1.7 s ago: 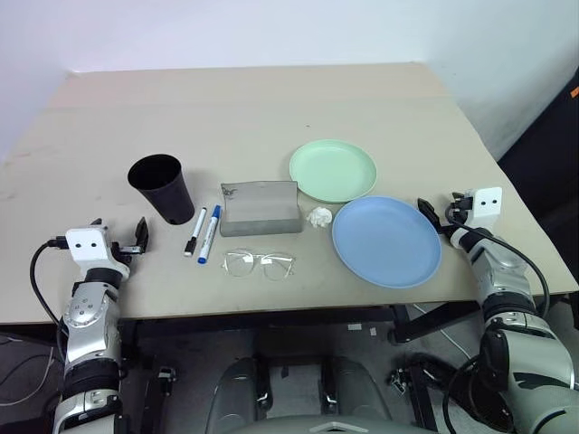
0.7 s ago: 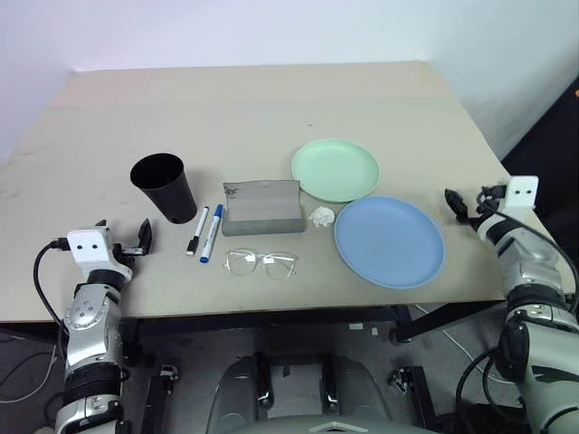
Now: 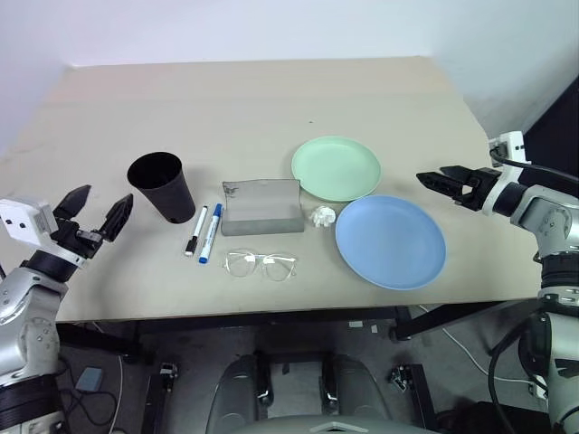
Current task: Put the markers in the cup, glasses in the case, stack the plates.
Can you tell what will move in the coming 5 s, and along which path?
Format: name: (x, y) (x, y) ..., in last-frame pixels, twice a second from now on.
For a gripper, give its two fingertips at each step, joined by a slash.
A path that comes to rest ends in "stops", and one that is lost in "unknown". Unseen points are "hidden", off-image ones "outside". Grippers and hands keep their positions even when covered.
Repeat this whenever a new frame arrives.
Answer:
blue plate: (390, 241) (390, 241) (390, 241) (385, 225) (373, 185) (358, 152) (341, 152) (335, 159) (334, 164) stops
left gripper: (90, 185)/(131, 193) (123, 204)/(157, 221) (157, 222)/(182, 248) (174, 230)/(196, 259) (181, 228)/(203, 258) (186, 227)/(209, 257) (187, 230)/(210, 259) (183, 235)/(206, 264) (182, 235)/(205, 264) (184, 229)/(208, 258) (185, 225)/(209, 254)
right gripper: (416, 175)/(440, 168) (415, 197)/(435, 188) (413, 219)/(431, 208) (413, 208)/(424, 202) (407, 171)/(415, 167) (397, 142)/(402, 139) (377, 145)/(383, 143) (363, 143)/(377, 139) (348, 135)/(374, 123) (331, 188)/(349, 170) (315, 228)/(326, 208)

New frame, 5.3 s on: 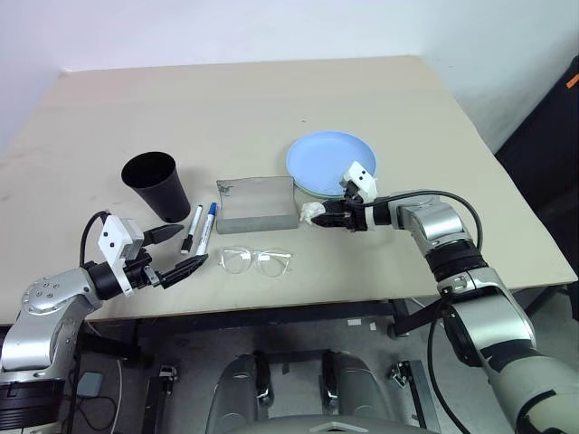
blue plate: (331, 164) (331, 164) (327, 162) (327, 162) (324, 162) (323, 161) (319, 160) stops
crumpled white paper: (313, 213) (315, 201) (341, 162) (338, 166) (337, 165) (337, 165) (334, 165) stops
clear glasses: (254, 261) (254, 261) (251, 261) (251, 261) (251, 261) (249, 261) (245, 262) stops
grey glasses case: (257, 205) (257, 205) (252, 205) (252, 205) (252, 205) (251, 205) (245, 206) stops
black-capped marker: (192, 230) (192, 230) (187, 231) (187, 231) (187, 231) (186, 231) (181, 232) stops
blue-capped marker: (206, 231) (206, 231) (202, 232) (202, 232) (202, 232) (200, 233) (195, 234) stops
left gripper: (185, 226)/(208, 255) (185, 228)/(209, 257) (187, 227)/(211, 256) (185, 230)/(208, 258) (175, 228)/(199, 257) (178, 241)/(200, 271) (172, 251)/(193, 283) (172, 253)/(194, 285) (179, 251)/(200, 283) (179, 254)/(200, 286) (176, 258)/(196, 290)
right gripper: (310, 220)/(318, 206) (321, 203)/(324, 196) (343, 164)/(349, 160) (323, 158)/(348, 146) (279, 203)/(289, 181) (249, 254)/(256, 229) (239, 273)/(246, 247) (237, 280)/(244, 252) (237, 283)/(242, 254) (240, 279)/(242, 254) (239, 270)/(240, 255)

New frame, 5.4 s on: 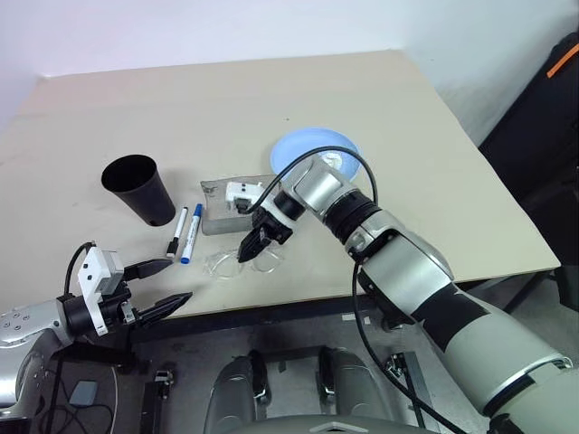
clear glasses: (242, 261) (240, 238) (240, 222) (240, 213) stops
right gripper: (239, 262)/(239, 256) (233, 237)/(233, 231) (231, 224)/(232, 218) (232, 219)/(233, 212) (234, 225)/(234, 210) (234, 227)/(235, 209) (231, 229)/(232, 207) (238, 213)/(241, 190) (260, 222)/(262, 199) (271, 232)/(271, 211) (274, 230)/(274, 219)

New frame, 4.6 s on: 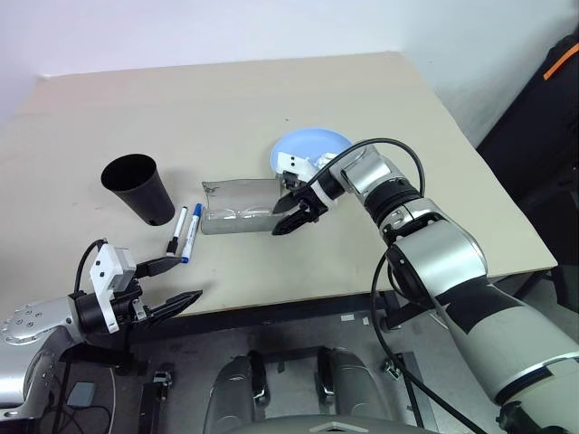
clear glasses: (240, 216) (241, 215) (245, 224) (253, 236) (257, 251) (254, 254) (251, 250) (254, 250) (253, 251) stops
grey glasses case: (242, 206) (244, 203) (249, 213) (257, 225) (261, 239) (255, 242) (254, 239) (257, 239) (256, 240) stops
right gripper: (272, 233)/(272, 212) (275, 229)/(275, 221) (282, 239)/(283, 231) (290, 250)/(291, 242) (297, 263)/(297, 254) (295, 266)/(292, 252) (283, 241)/(282, 228) (260, 192)/(265, 182) (259, 196)/(263, 189) (258, 201)/(261, 195) (257, 206)/(260, 201)

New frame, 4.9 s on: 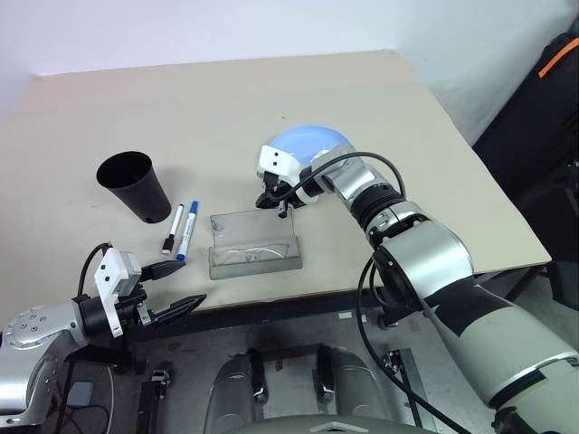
grey glasses case: (254, 244) (254, 244) (254, 245) (254, 246) (255, 250) (255, 255) stops
blue-capped marker: (188, 231) (188, 231) (188, 231) (188, 231) (188, 231) (188, 231) (188, 231) (188, 231) (188, 231) (191, 231) (203, 231)
left gripper: (186, 263)/(206, 295) (187, 263)/(207, 295) (187, 263)/(207, 295) (187, 263)/(207, 295) (186, 261)/(205, 293) (184, 259)/(204, 291) (179, 252)/(200, 283) (157, 229)/(187, 252) (134, 228)/(173, 241) (142, 237)/(176, 247) (157, 227)/(190, 241)
right gripper: (256, 206)/(259, 201) (263, 208)/(266, 203) (270, 209)/(273, 205) (276, 212)/(279, 208) (273, 230)/(274, 225) (270, 247)/(270, 243) (266, 256)/(265, 251) (261, 235)/(260, 230) (266, 213)/(265, 208) (271, 204)/(270, 199) (276, 201)/(275, 196)

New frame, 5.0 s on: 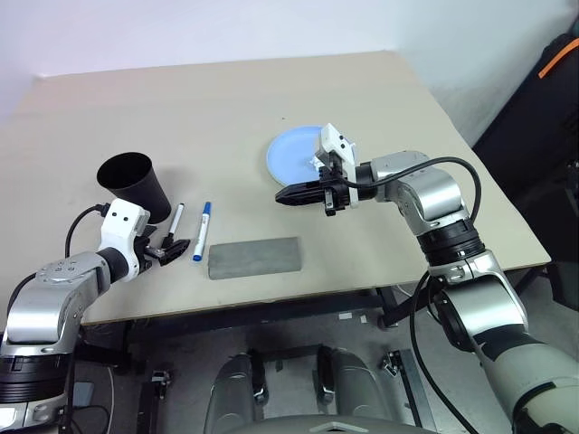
black-capped marker: (173, 228) (176, 227) (172, 229) (172, 229) (173, 230) (196, 203) (186, 113) (132, 68) (106, 80) (103, 101) (109, 115)
left gripper: (157, 227)/(190, 241) (164, 229)/(197, 240) (162, 232)/(195, 241) (159, 238)/(187, 246) (164, 241)/(169, 245) (183, 220)/(188, 225) (177, 144)/(184, 150) (131, 108)/(140, 112) (110, 119)/(120, 122) (106, 136)/(116, 138) (104, 145)/(119, 148)
right gripper: (276, 201)/(275, 196) (276, 199)/(275, 194) (278, 197)/(277, 193) (280, 197)/(280, 193) (282, 194)/(282, 190) (281, 191)/(281, 187) (282, 191)/(282, 186) (282, 181)/(282, 176) (286, 173)/(286, 168) stops

